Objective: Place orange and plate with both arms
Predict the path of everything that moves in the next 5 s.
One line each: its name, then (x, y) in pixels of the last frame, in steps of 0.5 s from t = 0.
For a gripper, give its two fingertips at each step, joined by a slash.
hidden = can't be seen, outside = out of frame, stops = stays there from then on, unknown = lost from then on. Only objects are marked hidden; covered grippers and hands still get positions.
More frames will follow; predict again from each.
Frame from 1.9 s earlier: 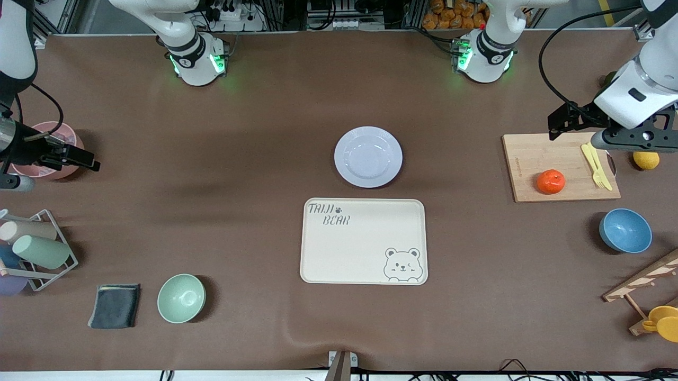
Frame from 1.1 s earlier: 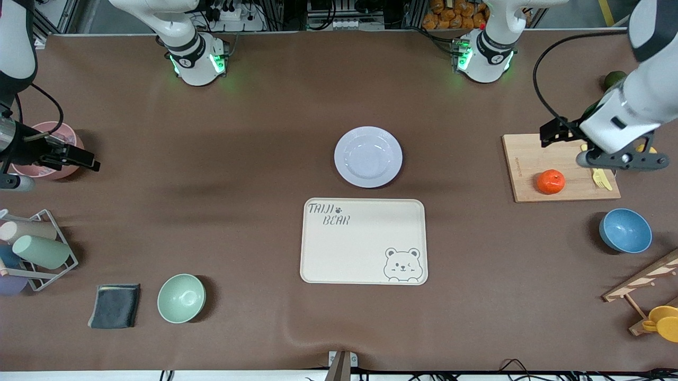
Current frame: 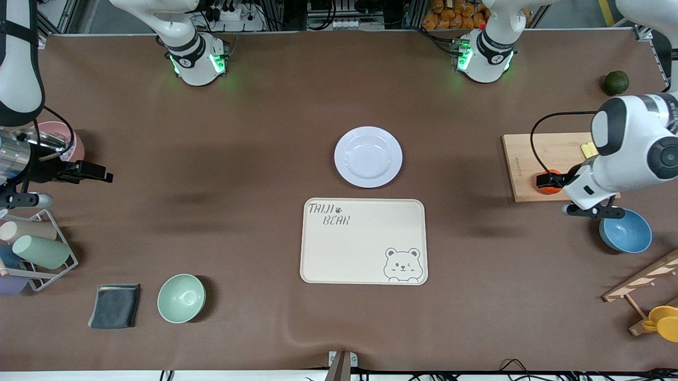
orange: (550, 182) (549, 182) (549, 183) (549, 184) (546, 186) (524, 188) hidden hidden hidden (369, 160) hidden
robot's left gripper: (541, 185)/(573, 187) (544, 183)/(574, 188) (543, 178)/(573, 184) (535, 177)/(563, 183) (541, 184)/(562, 190) (513, 188)/(536, 195) (430, 167)/(452, 172) (375, 141)/(396, 144) (367, 153)/(387, 155) (358, 156)/(378, 157) (354, 162)/(382, 163)
robot's right gripper: (80, 180)/(110, 179) (111, 186)/(135, 187) (132, 187)/(153, 191) (165, 190)/(181, 196) (187, 191)/(201, 198) (203, 189)/(214, 197) (217, 188)/(228, 194) (248, 182)/(259, 186) (273, 172)/(283, 174) (290, 167)/(299, 167) (296, 166)/(305, 165)

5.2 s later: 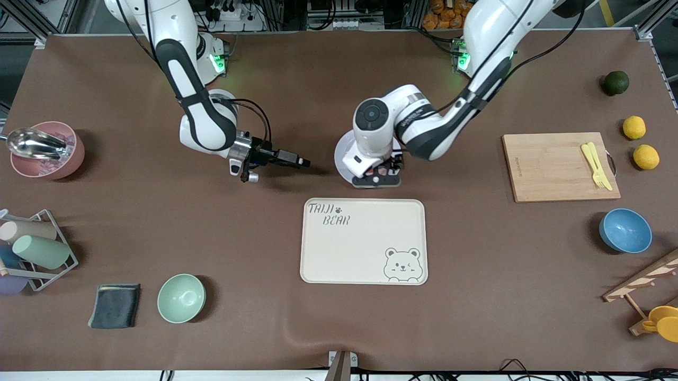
orange: hidden (369, 160) (369, 160) (369, 160) (371, 162) (378, 168) (382, 181) (379, 209) (375, 237) (374, 245) (375, 244)
white plate: (368, 157) (368, 157) (368, 157) (368, 157) (369, 157) (373, 159) (376, 171) (374, 199) (372, 226) (371, 236) (370, 236)
robot's left gripper: (363, 170)/(391, 170) (400, 208)/(432, 204) (445, 229)/(480, 226) (477, 216)/(513, 217) (515, 164)/(555, 165) (530, 141)/(572, 141) (551, 130)/(594, 128) (557, 129)/(600, 126) (561, 135)/(604, 131) (563, 145)/(607, 144) (560, 148)/(604, 148)
robot's right gripper: (301, 165)/(310, 164) (315, 158)/(323, 156) (325, 156)/(333, 154) (336, 158)/(343, 156) (345, 158)/(346, 158) (347, 162)/(347, 161) (349, 168)/(349, 168) (340, 207)/(340, 207) (343, 228)/(343, 229) (340, 229)/(344, 230) (335, 229)/(339, 230)

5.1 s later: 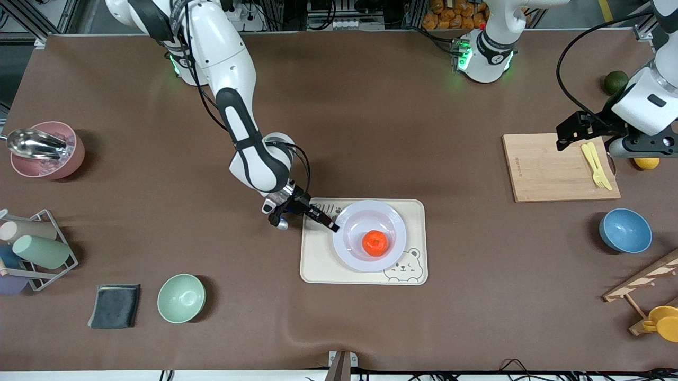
robot's right gripper: (335, 228)/(338, 230) (333, 225)/(337, 229) (322, 219)/(330, 225) (276, 203)/(289, 212) (229, 196)/(247, 209) (173, 196)/(194, 207) (99, 182)/(126, 186) (61, 160)/(95, 160) (53, 154)/(89, 153) stops

